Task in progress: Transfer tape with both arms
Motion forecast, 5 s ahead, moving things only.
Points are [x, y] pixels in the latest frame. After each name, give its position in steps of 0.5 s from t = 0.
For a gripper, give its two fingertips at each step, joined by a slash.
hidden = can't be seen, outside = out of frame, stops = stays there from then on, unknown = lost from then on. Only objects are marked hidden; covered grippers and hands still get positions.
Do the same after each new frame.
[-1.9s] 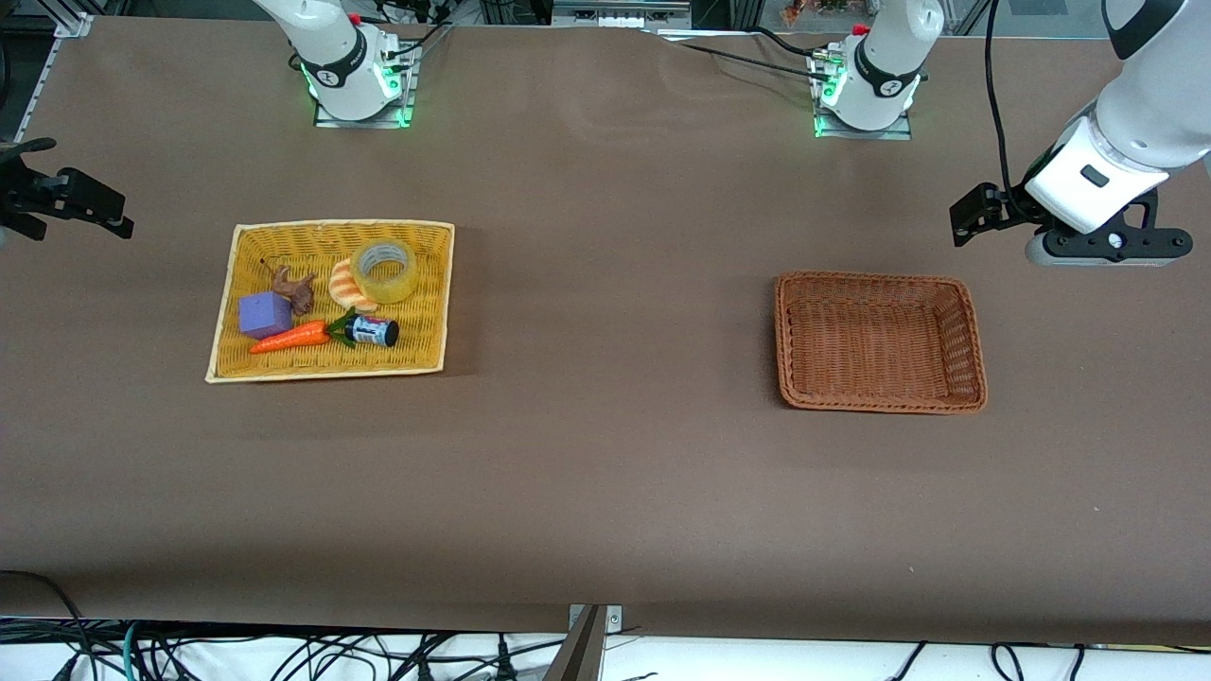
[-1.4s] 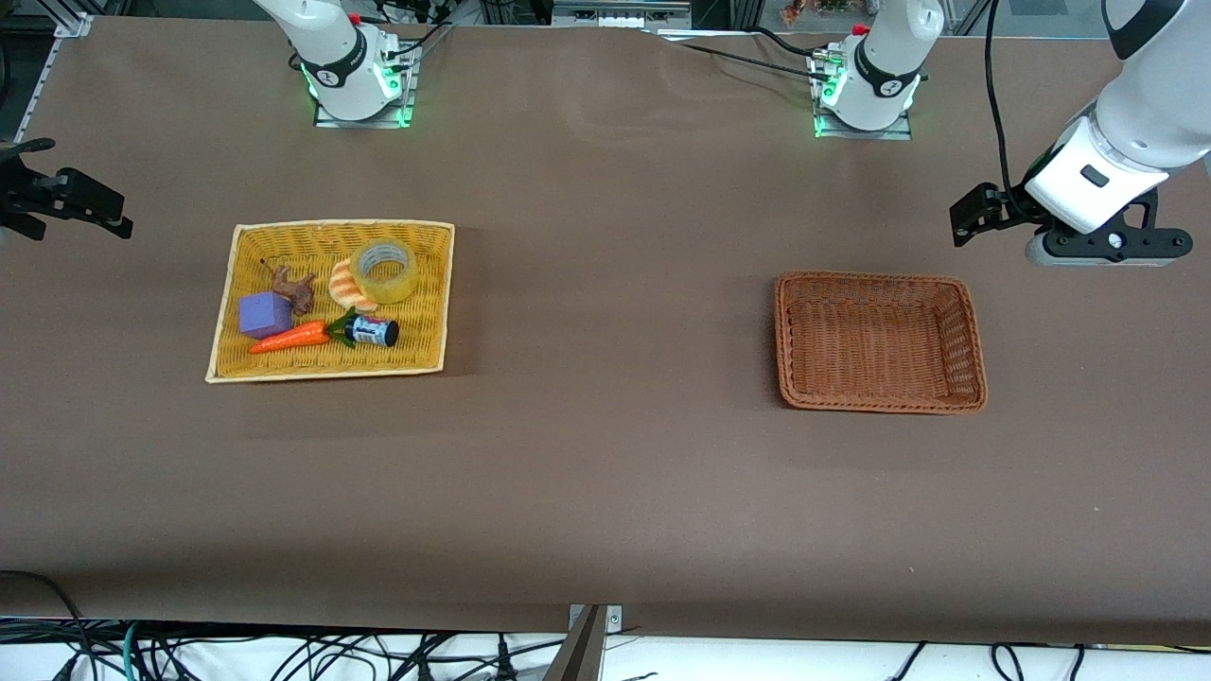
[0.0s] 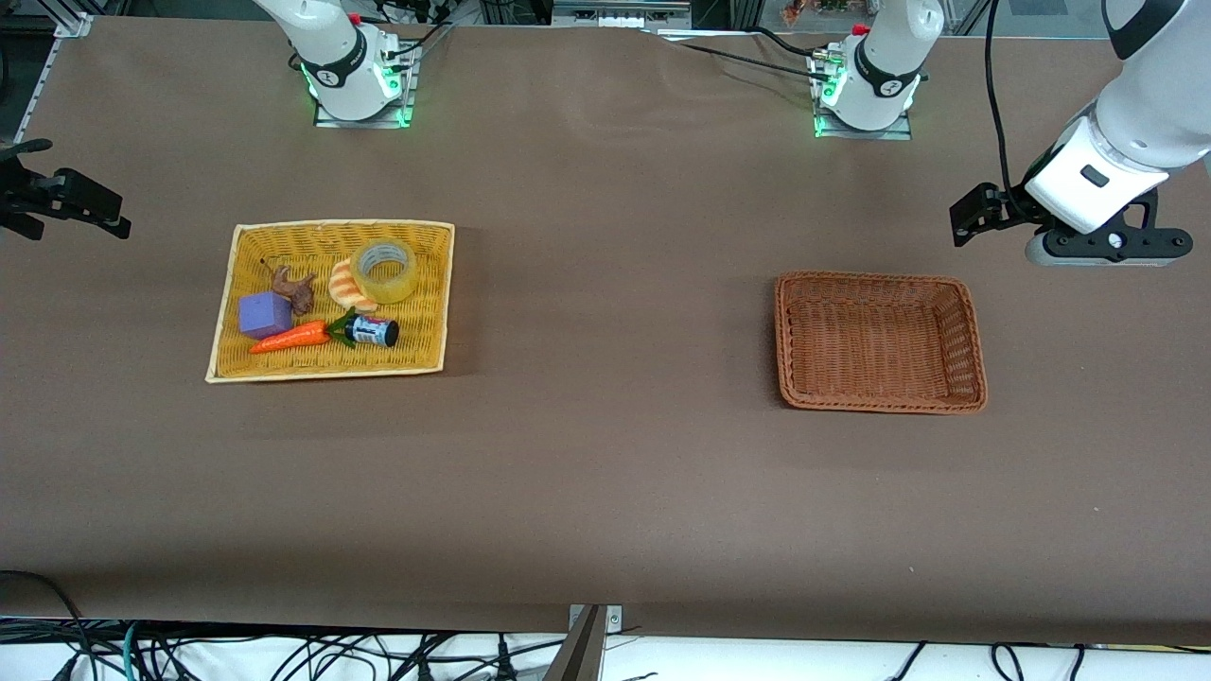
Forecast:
robot's right gripper: [44, 231]/[124, 231] [81, 254]/[155, 252] [179, 290]/[242, 287] [254, 285]/[309, 283] [303, 285]/[354, 285] [321, 290]/[370, 290] [323, 286]/[372, 286] [325, 270]/[374, 269] [331, 269]/[379, 268] [351, 274]/[369, 274] [349, 280]/[361, 279]

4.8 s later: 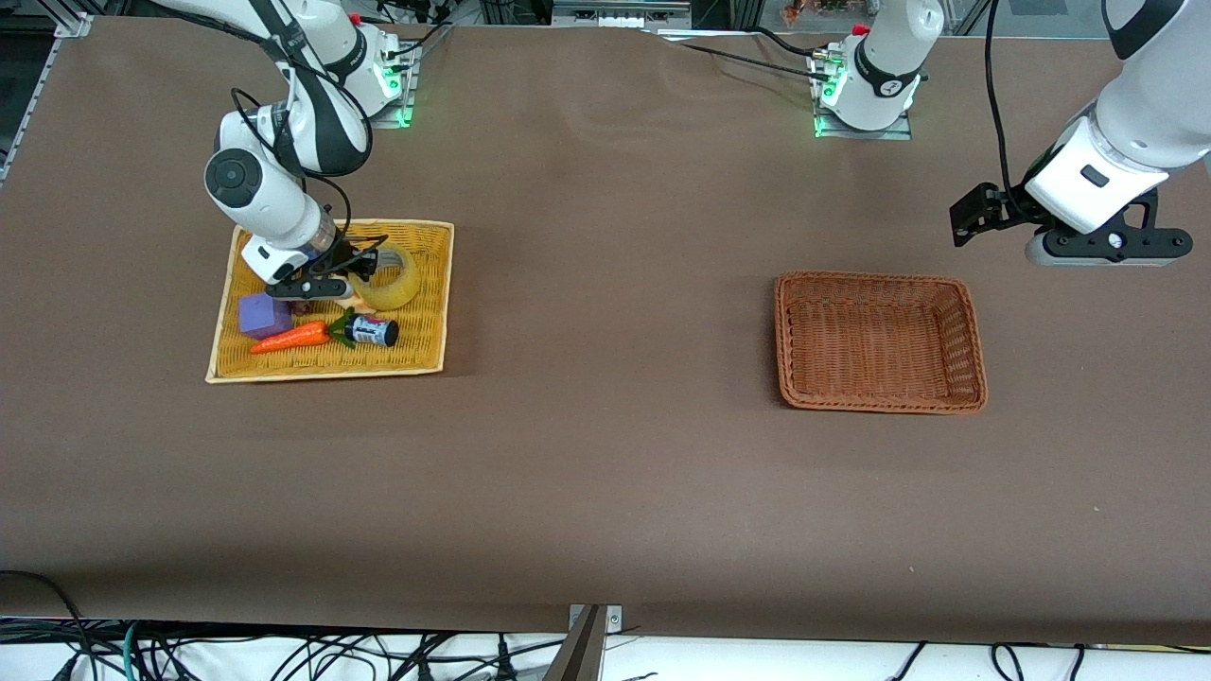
yellow tape roll: [388, 278] [413, 280] [513, 289] [568, 303] [610, 314] stops
robot's left gripper: [959, 238]/[1034, 239] [959, 238]/[1034, 239] [959, 238]/[1033, 239] [959, 238]/[1033, 239] [959, 238]/[1033, 239] [961, 244]/[1037, 245] [958, 244]/[1033, 245] [949, 241]/[1025, 244] [848, 241]/[917, 254] [716, 284]/[772, 303] [625, 301]/[672, 322]
robot's right gripper: [353, 278]/[364, 278] [363, 279]/[376, 279] [480, 286]/[493, 287] [560, 307]/[572, 311] [579, 304]/[591, 307] [579, 305]/[590, 309] [558, 302]/[600, 312] [475, 323]/[534, 326] [330, 360]/[396, 357] [184, 360]/[254, 360] [30, 303]/[113, 308]

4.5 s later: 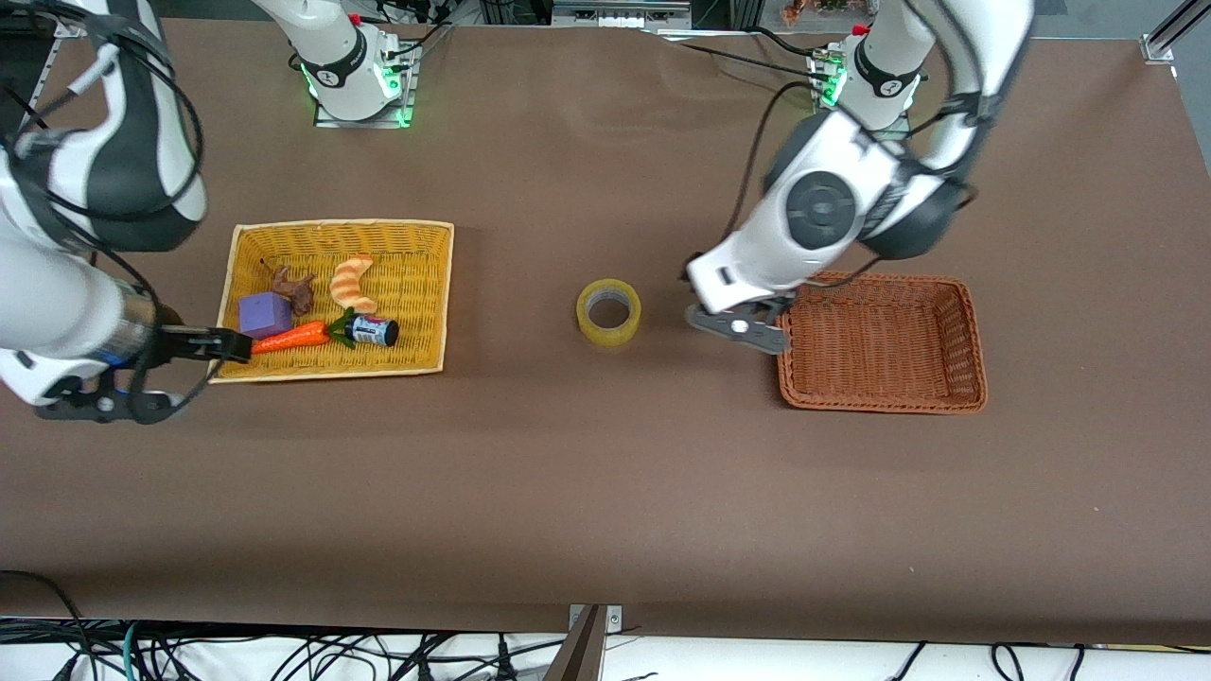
yellow tape roll: [609, 312] [609, 312] [609, 312] [611, 312] [681, 318] [794, 324] [872, 336] [879, 349] stops
robot's left gripper: [702, 285]/[757, 305] [623, 303]/[669, 324] [608, 306]/[649, 327] [624, 322]/[637, 329] [692, 327]/[703, 333] [822, 338]/[834, 344] [896, 347]/[907, 354] [899, 361]/[916, 375] [908, 347]/[955, 386] [956, 291]/[1026, 329] [986, 277]/[1064, 291]
robot's right gripper: [174, 356]/[244, 357] [23, 295]/[107, 300] [19, 238]/[102, 245] [32, 226]/[115, 228] [42, 234]/[122, 236] [50, 238]/[129, 239] [59, 240]/[136, 241] stops

